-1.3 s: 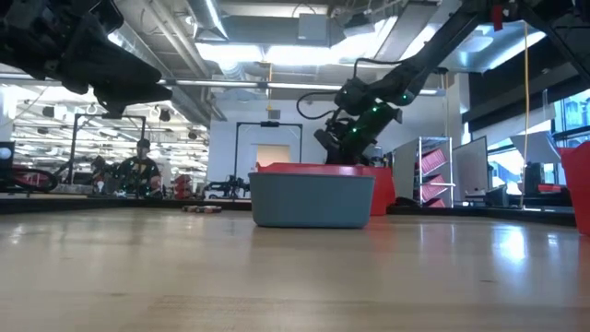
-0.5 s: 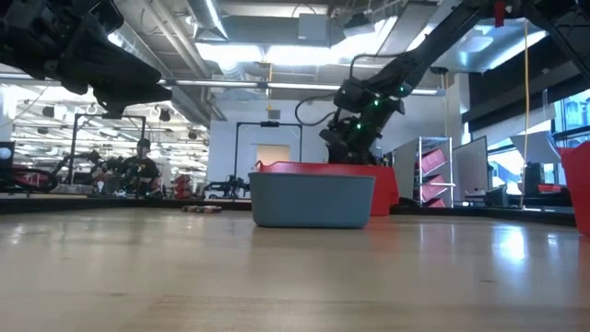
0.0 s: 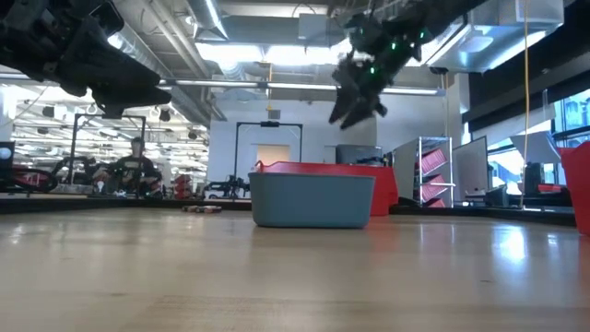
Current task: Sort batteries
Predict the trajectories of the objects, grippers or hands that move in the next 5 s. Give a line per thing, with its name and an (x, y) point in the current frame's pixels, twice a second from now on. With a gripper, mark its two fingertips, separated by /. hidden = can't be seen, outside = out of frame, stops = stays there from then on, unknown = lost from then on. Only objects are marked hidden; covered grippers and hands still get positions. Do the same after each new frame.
battery: (188, 208) (188, 208) (188, 208) (188, 208) (188, 208) (187, 208) (191, 197) hidden hidden hidden hidden
robot's left gripper: (169, 98)/(159, 83) (169, 98)/(160, 83) (164, 148)/(177, 141) (162, 174)/(177, 170) (187, 202)/(201, 200) (188, 208)/(196, 208) (189, 206)/(190, 206) (211, 141)/(213, 140) (236, 92)/(237, 90) (257, 37)/(257, 36) (276, 12)/(276, 11)
robot's right gripper: (329, 122)/(340, 129) (294, 85)/(298, 93) (245, 78)/(249, 90) (242, 82)/(247, 94) (242, 85)/(248, 96) (243, 86)/(248, 98) (258, 112)/(262, 123) (291, 104)/(296, 109) (314, 71)/(315, 73) (336, 92)/(343, 94) (296, 53)/(304, 66)

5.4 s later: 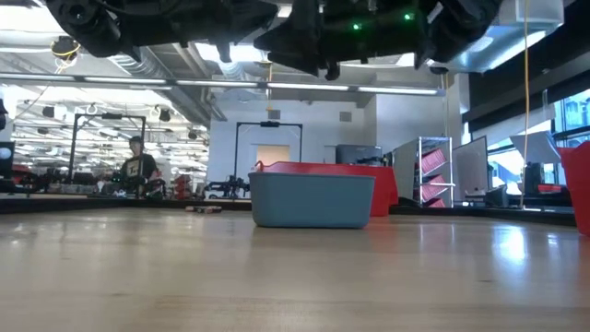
battery: hidden hidden hidden hidden (316, 121) (310, 148) (310, 152) (324, 154) (340, 155) (348, 143) hidden
robot's left gripper: (276, 10)/(276, 9) (276, 0)/outside (277, 4)/(277, 2) (239, 88)/(244, 82) (180, 75)/(184, 69) (162, 90)/(165, 86) (161, 92)/(164, 88) (158, 95)/(162, 91) (158, 96)/(162, 91) (156, 98)/(160, 94) (176, 71)/(180, 66)
robot's right gripper: (256, 44)/(269, 58) (259, 13)/(270, 29) (260, 20)/(261, 21) (321, 40)/(322, 41) (322, 114)/(323, 114) (313, 163)/(314, 164) (312, 162)/(313, 163) (322, 154)/(324, 155) (342, 167)/(343, 168) (357, 132)/(358, 132) (398, 21)/(398, 21)

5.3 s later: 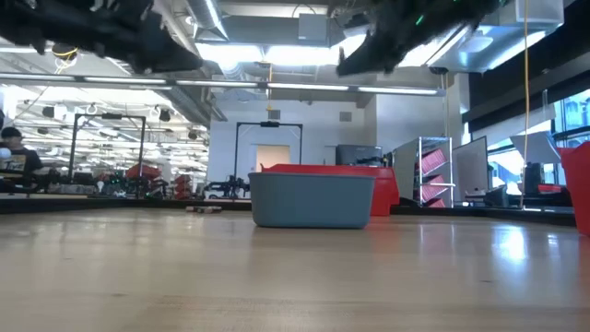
battery: (341, 60) (331, 127) (317, 141) (312, 141) hidden hidden hidden hidden hidden hidden hidden
robot's left gripper: (199, 65)/(203, 63) (198, 90)/(205, 91) (194, 102)/(202, 102) (201, 113)/(209, 112) (205, 115)/(210, 112) (183, 120)/(189, 114) (169, 133)/(176, 126) (155, 162)/(166, 160) (174, 192)/(188, 189) (188, 208)/(198, 207) (184, 217)/(185, 217)
robot's right gripper: (338, 73)/(339, 74) (326, 146)/(328, 147) (317, 149)/(317, 150) (318, 173)/(316, 175) (325, 206)/(323, 206) (325, 190)/(321, 192) (315, 138)/(313, 141) (259, 96)/(261, 102) (247, 88)/(249, 94) (252, 107)/(254, 113) (255, 111)/(257, 117)

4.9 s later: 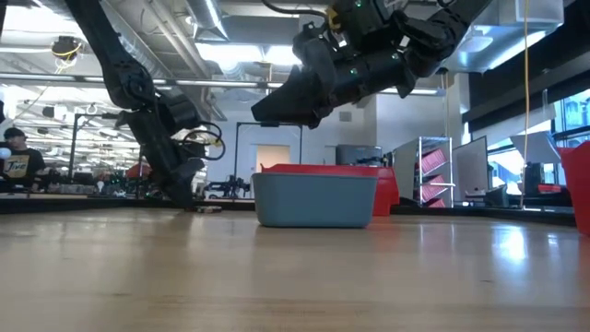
battery: (195, 209) (213, 174) (231, 138) (239, 121) (253, 130) (301, 172) hidden hidden hidden hidden hidden
battery: (206, 210) (206, 210) (206, 210) (206, 210) (206, 210) (206, 210) (206, 210) (206, 210) (206, 210) (212, 210) (239, 212)
robot's left gripper: (185, 215)/(187, 215) (189, 186)/(189, 186) (216, 144)/(216, 144) (229, 123)/(229, 123) (217, 137)/(213, 135) (224, 131)/(221, 126) (224, 131)/(221, 126) (224, 131)/(221, 126) (192, 162)/(201, 163) (187, 208)/(202, 209) (200, 202)/(214, 201)
robot's right gripper: (253, 111)/(255, 117) (270, 93)/(271, 100) (242, 103)/(246, 108) (241, 112)/(245, 118) (261, 118)/(261, 119) (297, 173)/(297, 174) (292, 199)/(293, 200) (292, 189)/(296, 195) (294, 112)/(299, 119) (302, 124)/(306, 130) (302, 124)/(307, 130)

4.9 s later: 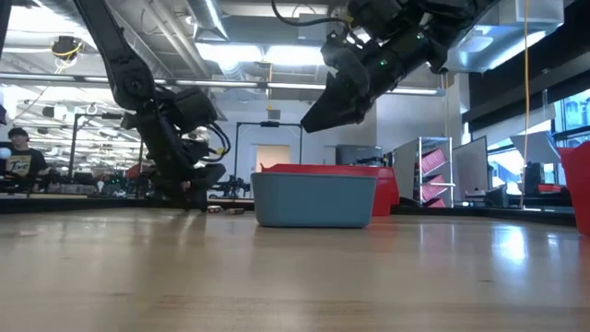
battery: (235, 211) (256, 213) hidden hidden (275, 172) (290, 129) (291, 134) (291, 133) (292, 125) hidden hidden
battery: (213, 209) (208, 210) (202, 210) (194, 210) (182, 210) (167, 209) (147, 209) (126, 208) (100, 208) (76, 208) (61, 208)
robot's left gripper: (190, 206)/(205, 207) (246, 191)/(254, 190) (261, 216)/(270, 217) (265, 221)/(268, 222) (278, 181)/(278, 181) (281, 131)/(281, 131) (280, 134)/(280, 133) (280, 132)/(281, 131) (282, 127)/(283, 127) (246, 177)/(248, 178) (231, 168)/(233, 169)
robot's right gripper: (302, 124)/(307, 130) (302, 138)/(308, 142) (302, 139)/(307, 143) (302, 138)/(307, 143) (306, 154)/(311, 158) (292, 128)/(295, 132) (292, 126)/(292, 127) (292, 127)/(294, 131) (293, 128)/(293, 129) (312, 172)/(312, 173) (307, 194)/(308, 195)

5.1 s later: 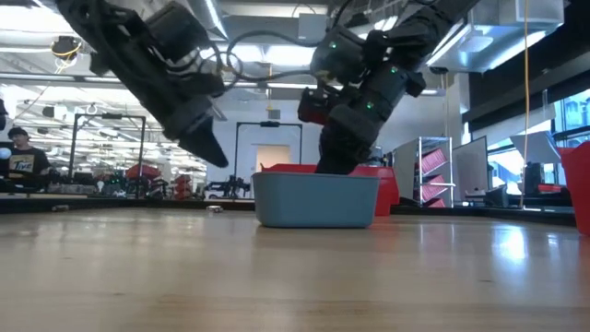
battery: (61, 208) (61, 208) (61, 208) (61, 208) (96, 207) (116, 206) (118, 205) (119, 205) (121, 205) (193, 207) (251, 209)
robot's left gripper: (220, 163)/(223, 164) (122, 176)/(130, 178) (58, 192)/(58, 193) (45, 208)/(45, 208) (111, 194)/(111, 194) (127, 186)/(129, 193) (134, 183)/(131, 188) (126, 206)/(122, 211) (136, 205)/(136, 206) (194, 156)/(194, 156) (231, 116)/(231, 116)
robot's right gripper: (308, 195)/(309, 196) (301, 152)/(301, 153) (292, 144)/(292, 144) (293, 145)/(294, 145) (302, 159)/(301, 158) (298, 155)/(298, 155) (291, 149)/(292, 150) (291, 148)/(292, 150) (304, 140)/(302, 141) (293, 117)/(293, 119) (290, 119)/(293, 119)

